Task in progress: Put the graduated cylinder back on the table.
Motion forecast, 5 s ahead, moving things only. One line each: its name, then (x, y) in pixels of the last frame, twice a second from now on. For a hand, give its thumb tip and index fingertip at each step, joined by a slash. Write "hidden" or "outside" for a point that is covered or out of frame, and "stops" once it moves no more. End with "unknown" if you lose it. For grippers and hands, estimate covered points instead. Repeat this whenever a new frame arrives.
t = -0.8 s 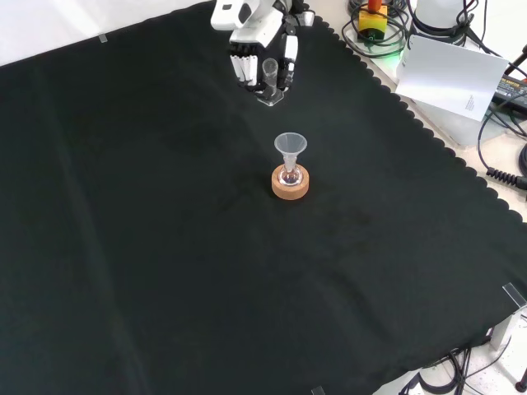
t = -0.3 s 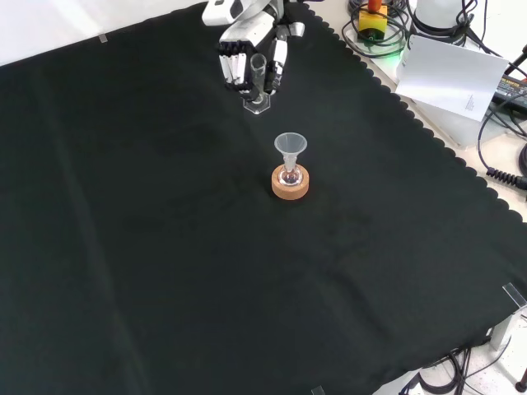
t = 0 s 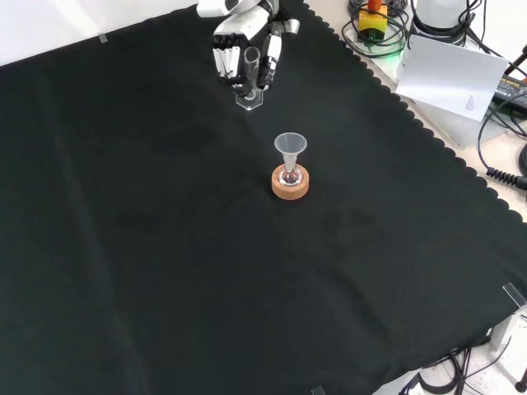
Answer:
clear graduated cylinder: (250, 78) (244, 106) (238, 132) (227, 138) (218, 143) (215, 147) (211, 150) (211, 152) (212, 154) (210, 155) (207, 156)
white five-fingered robot hand: (263, 86)/(244, 86) (256, 113)/(236, 113) (249, 141)/(229, 142) (239, 146)/(218, 147) (230, 152)/(209, 152) (226, 155)/(206, 156) (224, 159)/(203, 159) (223, 161)/(203, 161) (223, 163)/(203, 163) (222, 162)/(201, 162) (220, 161)/(194, 161)

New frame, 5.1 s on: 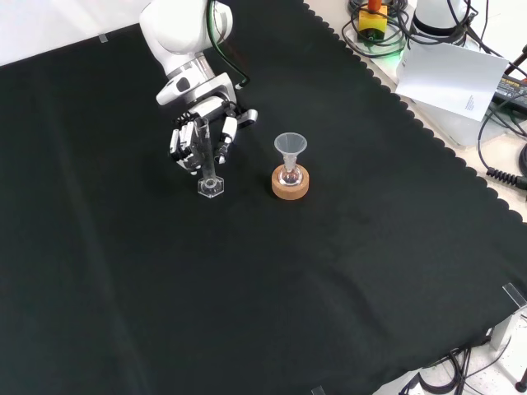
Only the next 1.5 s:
white five-fingered robot hand: (220, 161)/(192, 160) (226, 158)/(177, 160) (230, 143)/(174, 145) (234, 128)/(171, 129)

